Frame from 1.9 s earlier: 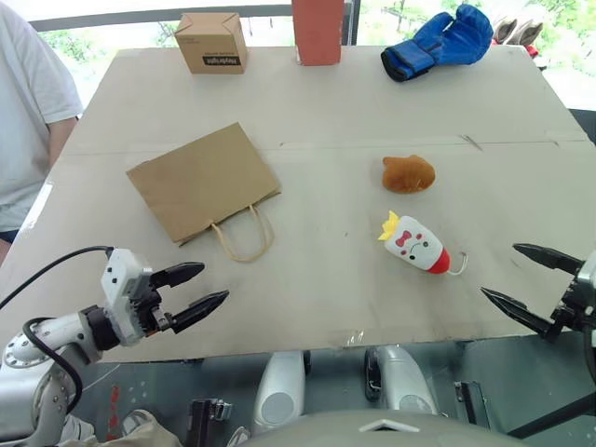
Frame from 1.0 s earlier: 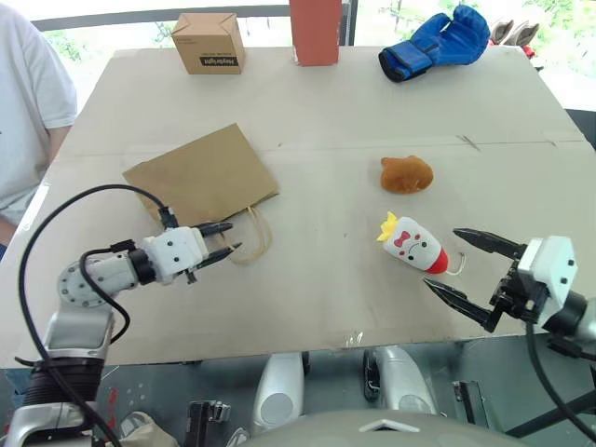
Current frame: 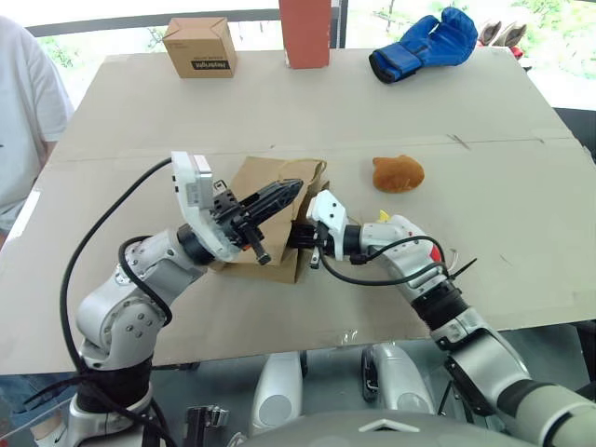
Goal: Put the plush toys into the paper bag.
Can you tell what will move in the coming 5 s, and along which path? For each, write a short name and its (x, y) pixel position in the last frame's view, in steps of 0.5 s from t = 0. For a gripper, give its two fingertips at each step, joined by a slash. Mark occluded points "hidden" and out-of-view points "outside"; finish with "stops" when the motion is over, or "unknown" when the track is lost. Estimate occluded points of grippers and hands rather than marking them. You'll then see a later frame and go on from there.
brown paper bag: (265, 219) (264, 207) (263, 195) (278, 193) (290, 199) (291, 201) (285, 207) (281, 210) (276, 212) (291, 203) (279, 206)
white and red plush toy: (407, 243) (406, 243) (406, 242) (403, 240) (417, 181) (413, 113) (361, 181) (329, 217) (316, 215) (306, 195) (299, 201)
brown plush toy: (398, 174) (397, 174) (397, 174) (397, 174) (396, 174) (394, 174) (396, 174) (397, 174) (398, 174) (391, 174) (416, 144)
left gripper: (301, 181)/(303, 183) (298, 157)/(300, 160) (296, 133)/(298, 136) (309, 131)/(310, 134) (319, 144)/(321, 147) (322, 147)/(324, 150) (326, 149)/(328, 152) (322, 149)/(324, 152) (301, 137)/(304, 140) (298, 125)/(300, 129) (292, 132)/(294, 136)
right gripper: (272, 230)/(271, 237) (317, 231)/(314, 238) (362, 232)/(358, 240) (390, 228)/(383, 240) (411, 168)/(403, 178) (408, 102)/(397, 111) (354, 172)/(346, 183) (338, 199)/(329, 215) (376, 167)/(359, 194) (389, 165)/(383, 182) (424, 135)/(420, 145)

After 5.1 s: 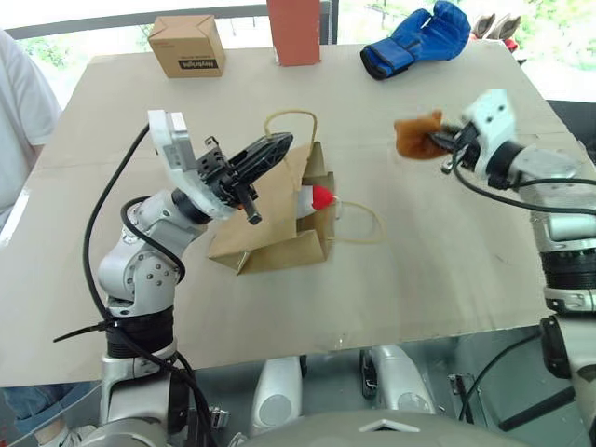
brown paper bag: (275, 208) (272, 212) (275, 203) (276, 203) (281, 199) (329, 194) (309, 215) (301, 221) (299, 223) (326, 195) (345, 184)
white and red plush toy: (297, 204) (297, 201) (287, 193) (287, 192) (295, 189) (318, 177) (319, 194) (317, 202) (314, 204) (346, 182) (366, 174)
brown plush toy: (423, 136) (336, 203) (292, 218) (289, 219) (297, 214) (337, 189) (305, 220) (295, 229) (291, 230) (314, 203) (331, 194)
left gripper: (291, 134)/(292, 138) (306, 135)/(308, 139) (317, 145)/(318, 148) (303, 151)/(305, 153) (303, 130)/(305, 133) (296, 104)/(298, 108) (285, 129)/(288, 132) (281, 133)/(284, 137) (283, 132)/(286, 136) (294, 99)/(297, 103) (317, 118)/(319, 121)
right gripper: (433, 128)/(428, 137) (343, 186)/(335, 200) (290, 205)/(285, 219) (315, 201)/(307, 228) (381, 176)/(359, 204) (461, 185)/(432, 196) (415, 193)/(396, 200) (399, 219)/(386, 232) (386, 236)/(377, 253) (377, 158)/(371, 168) (369, 132)/(364, 139)

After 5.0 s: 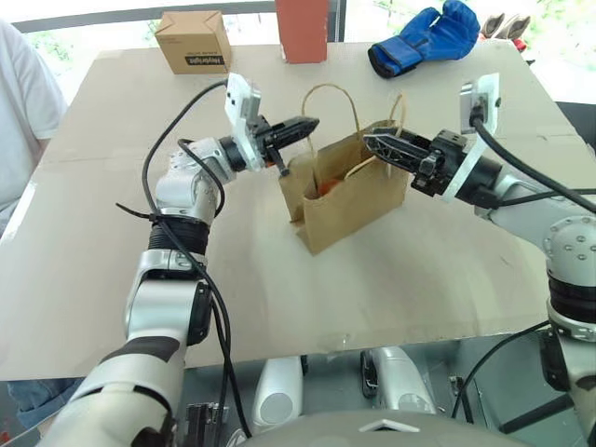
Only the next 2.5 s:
brown paper bag: (345, 184) (346, 181) (344, 179) (344, 174) (341, 172) (337, 174)
white and red plush toy: (366, 174) (367, 173) (364, 172) (361, 166) (358, 166) (354, 168)
brown plush toy: (331, 194) (332, 189) (330, 188) (329, 184) (326, 184) (315, 185)
left gripper: (317, 118)/(319, 121) (257, 130)/(273, 146) (282, 168)/(299, 190) (298, 175)/(313, 200) (308, 172)/(326, 185) (302, 169)/(308, 175)
right gripper: (369, 132)/(364, 139) (447, 168)/(427, 198) (392, 218)/(388, 223) (332, 202)/(329, 207) (349, 205)/(345, 210) (417, 218)/(413, 224)

